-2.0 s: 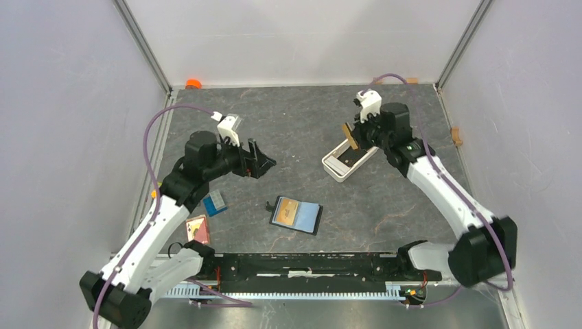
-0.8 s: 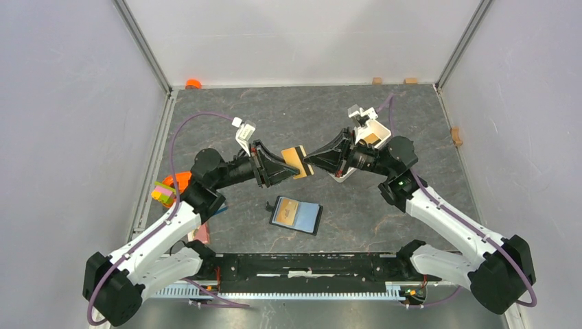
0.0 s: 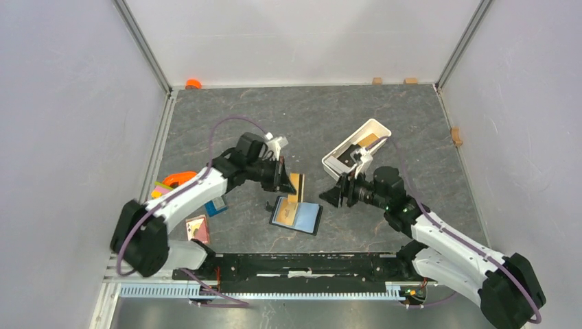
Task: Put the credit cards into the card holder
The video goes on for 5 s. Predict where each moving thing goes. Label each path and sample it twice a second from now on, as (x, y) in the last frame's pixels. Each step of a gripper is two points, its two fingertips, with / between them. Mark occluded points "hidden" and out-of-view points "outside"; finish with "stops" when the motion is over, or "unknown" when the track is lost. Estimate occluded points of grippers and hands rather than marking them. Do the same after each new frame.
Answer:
gold credit card with black stripe: (296, 187) (288, 206) stops
robot's left gripper: (296, 193)/(296, 193) (288, 211)/(288, 211) (288, 213)/(288, 213) (290, 213)/(290, 213) (293, 212)/(293, 212) (293, 214)/(293, 214) (287, 213)/(287, 213) stops
robot's right gripper: (320, 196)/(330, 190) (321, 216)/(326, 215) (314, 221)/(318, 220) (310, 217)/(311, 217) (311, 216)/(311, 216) (309, 204)/(309, 204) stops

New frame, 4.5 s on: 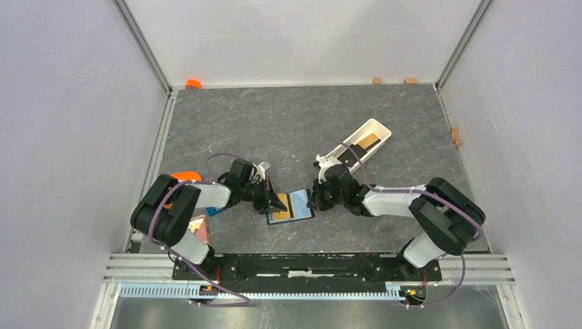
gold credit card with black stripe: (282, 206) (284, 206) (287, 206) (287, 206) (289, 206) (293, 205) (298, 204) (300, 204) (302, 204) (302, 204) (298, 205)
robot's left gripper: (286, 209)/(286, 209) (287, 209)/(287, 209) (293, 209)/(293, 209) (281, 203)/(290, 200) (279, 208)/(288, 204) (290, 209)/(298, 206) (294, 208)/(301, 206) (284, 195)/(299, 192) (253, 211)/(271, 209) (262, 210)/(267, 209) (263, 202)/(263, 202)
robot's right gripper: (309, 203)/(309, 203) (309, 204)/(309, 204) (309, 204)/(309, 204) (309, 204)/(309, 204) (309, 204)/(309, 204) (309, 204)/(309, 204) (310, 204)/(312, 203) (319, 201)/(329, 199) (322, 201)/(335, 198) stops

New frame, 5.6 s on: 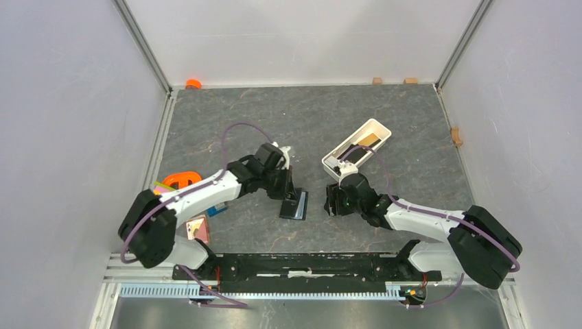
black folding card holder: (294, 204) (296, 208) (297, 208) (297, 206) (298, 204) (300, 203) (302, 207) (308, 208) (309, 207) (307, 205) (302, 211)
robot's left gripper: (297, 200)/(297, 200) (303, 204)/(319, 205) (281, 196)/(296, 196) (282, 209)/(289, 209) (287, 209)/(291, 208) (290, 208)/(295, 208) (289, 205)/(296, 202) (307, 203)/(307, 203) (310, 194)/(310, 194) (306, 198)/(306, 198) (303, 205)/(303, 205)
robot's right gripper: (326, 206)/(340, 202) (328, 200)/(344, 196) (317, 203)/(333, 197) (303, 207)/(318, 201) (301, 203)/(311, 200) (306, 194)/(306, 194) (311, 201)/(311, 201) (316, 201)/(316, 201) (326, 181)/(345, 174) (316, 199)/(320, 183) (305, 201)/(305, 198)

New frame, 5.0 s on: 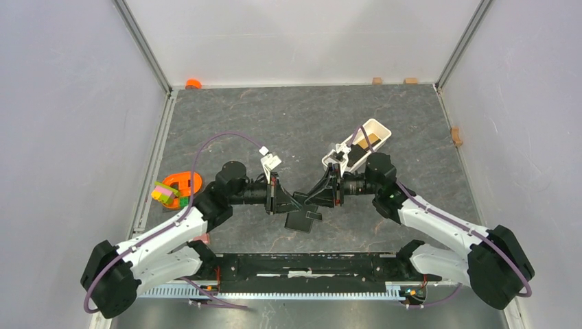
black folding card holder: (302, 212) (297, 214) (314, 180) (300, 189) (292, 186) (289, 185) (286, 173) (287, 179) (289, 187) (300, 189) (306, 198)
robot's left gripper: (302, 206)/(302, 206) (299, 208)/(299, 208) (275, 177)/(289, 173) (276, 181)/(286, 165) (278, 189)/(287, 174) (286, 180)/(287, 179) (282, 160)/(282, 160) (285, 167)/(285, 167) (288, 175)/(288, 175) (284, 172)/(292, 183) (282, 200)/(294, 211)
robot's right gripper: (305, 202)/(305, 198) (300, 205)/(300, 202) (314, 177)/(315, 173) (294, 194)/(296, 191) (287, 194)/(288, 191) (285, 195)/(286, 192) (296, 195)/(313, 175) (303, 171)/(321, 151) (299, 184)/(300, 175) (303, 180)/(303, 180) (311, 204)/(311, 204)

